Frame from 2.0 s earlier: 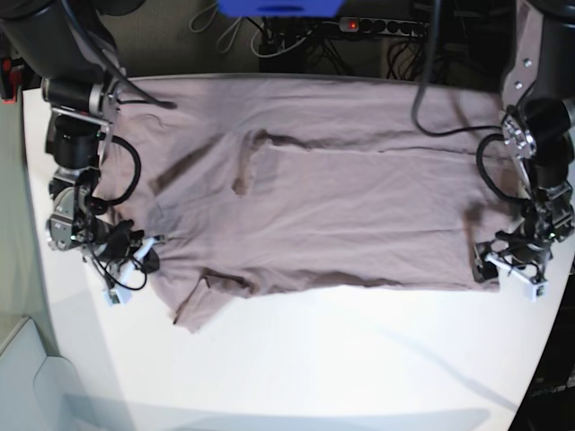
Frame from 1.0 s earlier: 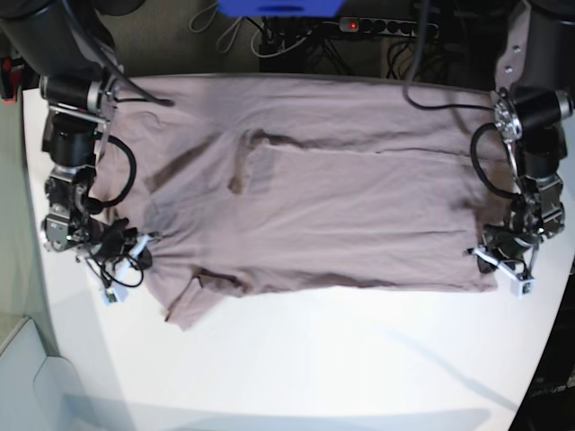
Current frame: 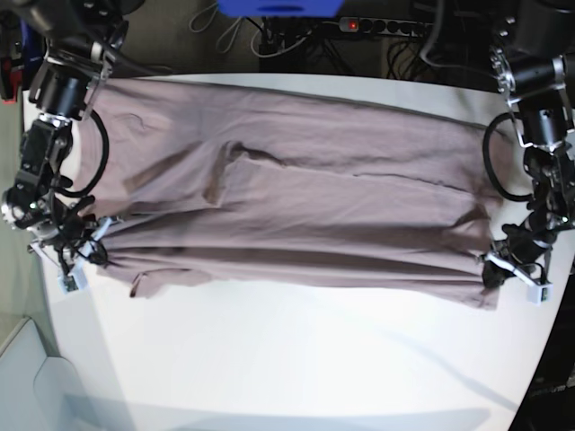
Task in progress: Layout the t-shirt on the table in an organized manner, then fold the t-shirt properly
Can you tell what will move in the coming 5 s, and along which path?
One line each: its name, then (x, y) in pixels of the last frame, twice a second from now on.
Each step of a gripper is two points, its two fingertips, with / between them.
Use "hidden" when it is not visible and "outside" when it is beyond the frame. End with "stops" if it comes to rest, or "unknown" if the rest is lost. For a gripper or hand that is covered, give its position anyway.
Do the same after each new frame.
mauve t-shirt: (291, 189) (290, 178) (295, 161) (296, 149) (297, 145) (298, 142) (298, 139) (296, 137) stops
robot's left gripper: (489, 285)/(488, 285) (501, 259)/(500, 259) (510, 219)/(510, 219) (513, 198)/(512, 198) (522, 188)/(522, 188) (512, 166)/(511, 166) (510, 168)/(509, 168) (515, 169)/(501, 175) stops
robot's right gripper: (101, 258)/(99, 259) (107, 239)/(105, 240) (119, 192)/(117, 192) (122, 175)/(120, 176) (122, 175)/(120, 176) (122, 175)/(120, 176) (130, 155)/(128, 156) (118, 154)/(95, 165) (117, 184)/(90, 198) (167, 212)/(142, 226) (171, 219)/(159, 226)

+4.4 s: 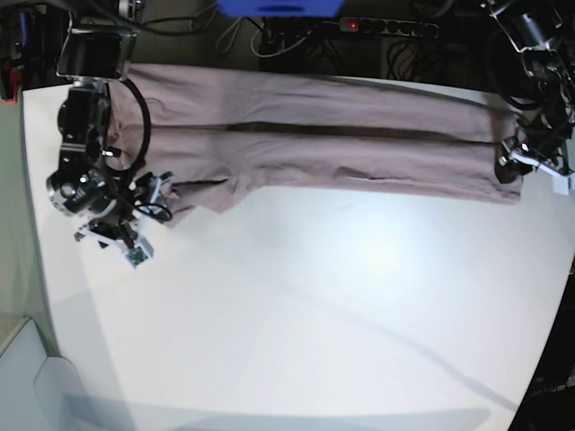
robot's left gripper: (511, 168)/(497, 174) (510, 168)/(497, 175) (510, 168)/(496, 175) (507, 170)/(493, 177) (505, 170)/(491, 177) (506, 170)/(492, 177) (506, 170)/(492, 177) (504, 170)/(481, 176) (515, 153)/(490, 158) (519, 151)/(488, 154) (539, 146)/(509, 151)
robot's right gripper: (163, 219)/(138, 234) (174, 213)/(154, 223) (150, 238)/(148, 238) (104, 174)/(103, 174) (118, 121)/(117, 121) (127, 102)/(125, 103) (127, 94)/(125, 94) (135, 90)/(117, 98) (136, 110)/(116, 118) stops

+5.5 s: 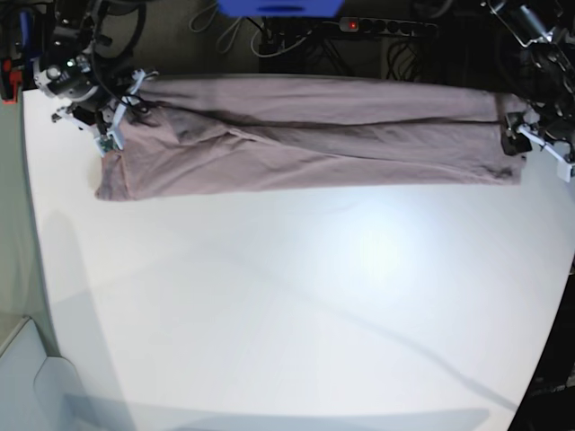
mauve t-shirt: (304, 135) (304, 135) (304, 135) (302, 135) (293, 134) (281, 136) (268, 137) (255, 137) (252, 137) stops
robot's left gripper: (535, 143)/(504, 148) (527, 148)/(497, 155) (523, 144)/(493, 151) (508, 144)/(497, 146) (488, 144)/(485, 144) (461, 169)/(457, 169) (385, 175)/(382, 176) (313, 171)/(309, 172) (298, 178)/(295, 179) (288, 169)/(284, 170) (294, 168)/(258, 175)
robot's right gripper: (136, 111)/(117, 119) (136, 112)/(117, 120) (135, 117)/(116, 124) (136, 118)/(116, 126) (135, 118)/(116, 126) (136, 118)/(117, 126) (135, 118)/(116, 126) (135, 118)/(116, 126) (135, 122)/(116, 130) stops

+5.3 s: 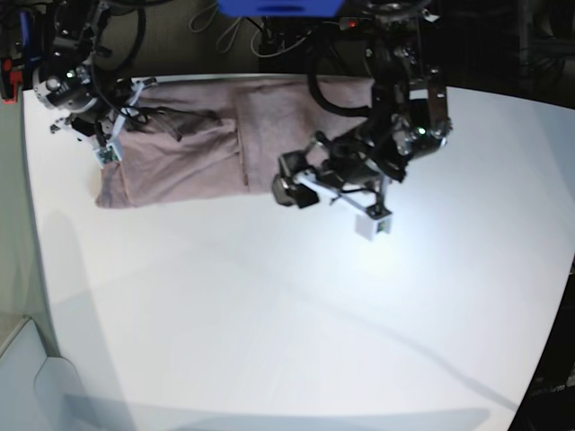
mauve t-shirt: (248, 138) (248, 138) (248, 138) (245, 138) (245, 140) (245, 141) (246, 143) (239, 144) (231, 144) (236, 142) (249, 143)
robot's left gripper: (318, 185)/(280, 195) (405, 169)/(405, 169) (396, 152)/(396, 152) (404, 172)/(404, 172) (401, 181)/(401, 182) (402, 181)/(402, 181) (411, 202)/(411, 202) (448, 179)/(448, 179) (418, 155)/(418, 155) (370, 165)/(370, 165) (367, 167)/(367, 167)
robot's right gripper: (135, 123)/(116, 131) (112, 139)/(87, 147) (115, 136)/(81, 147) (108, 169)/(75, 178) (135, 162)/(103, 169) (124, 166)/(93, 171) (131, 168)/(102, 172) (124, 172)/(120, 173) (104, 171)/(100, 172) (111, 168)/(106, 168) (175, 183)/(171, 184)

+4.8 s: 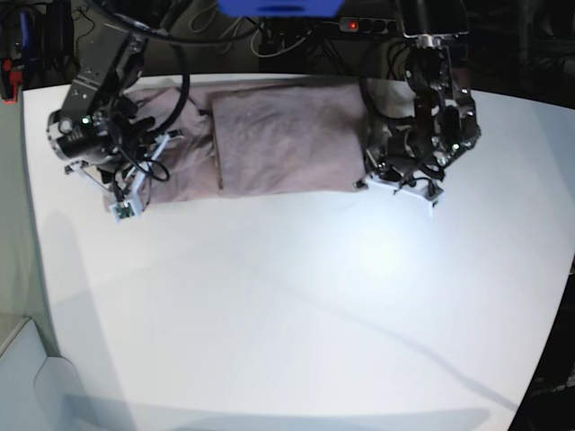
mauve t-shirt: (241, 141) (262, 145) (277, 148) (285, 147) (293, 146) (295, 146) (301, 146) (308, 146) (309, 145) (309, 140) (309, 140)
robot's left gripper: (366, 166)/(366, 166) (367, 167)/(367, 168) (367, 168)/(367, 168) (367, 171)/(367, 171) (369, 172)/(369, 172) (402, 185)/(402, 185) (390, 147)/(390, 147) (382, 148)/(382, 148) (383, 148)/(383, 148) (390, 144)/(390, 144) (493, 141)/(493, 141)
robot's right gripper: (146, 170)/(142, 171) (204, 187)/(199, 189) (265, 164)/(261, 167) (300, 165)/(297, 169) (324, 156)/(321, 160) (327, 162)/(324, 167) (329, 167)/(326, 172) (355, 153)/(352, 157) (356, 150)/(351, 160) (365, 147)/(351, 171) (337, 163)/(320, 185)

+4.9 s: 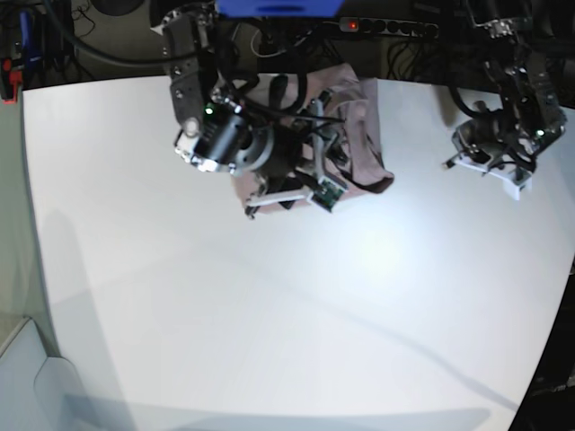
mauve t-shirt: (309, 140) (309, 140) (311, 139) (313, 137) (315, 136) (317, 136) (317, 136) (314, 138) (309, 140) (289, 149) (255, 171)
robot's left gripper: (458, 147)/(458, 147) (549, 124)/(549, 124) (537, 107)/(537, 107) (497, 108)/(497, 108) (467, 124)/(445, 136) (422, 134)/(396, 143) (402, 121)/(373, 129) (376, 130)/(351, 138) (362, 135)/(358, 137) (340, 173)/(335, 172) (269, 232)/(265, 225)
robot's right gripper: (342, 161)/(325, 184) (348, 152)/(332, 172) (381, 120)/(370, 142) (363, 167)/(348, 191) (311, 167)/(294, 188) (302, 172)/(284, 192) (297, 171)/(280, 191) (297, 172)/(279, 192) (261, 190)/(241, 207) (121, 207)/(98, 213) (32, 150)/(12, 148)

